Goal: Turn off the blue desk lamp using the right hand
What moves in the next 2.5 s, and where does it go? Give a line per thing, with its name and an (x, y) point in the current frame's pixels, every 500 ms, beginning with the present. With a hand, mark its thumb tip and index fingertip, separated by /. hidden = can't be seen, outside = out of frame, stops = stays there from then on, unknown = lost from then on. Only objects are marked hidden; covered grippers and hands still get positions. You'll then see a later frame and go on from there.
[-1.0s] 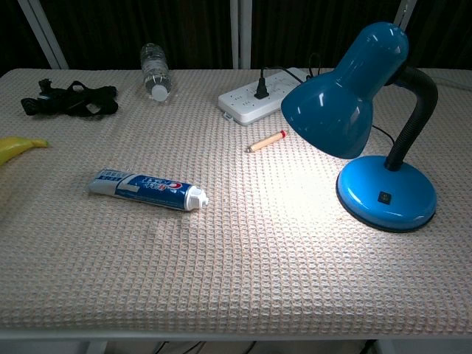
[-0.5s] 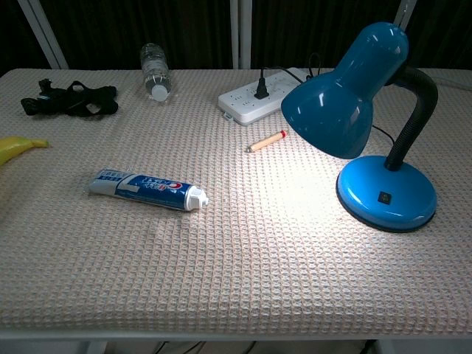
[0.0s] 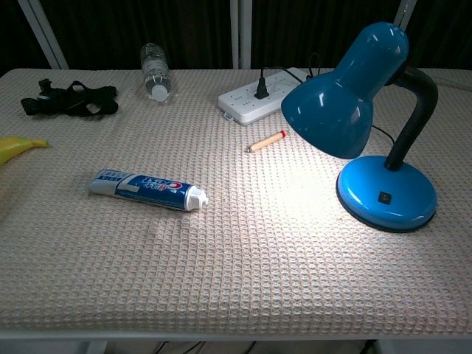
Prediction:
right robot hand: outside (471, 211)/(423, 164) (446, 222)/(401, 182) (432, 229)/(388, 193) (428, 229)/(383, 196) outside

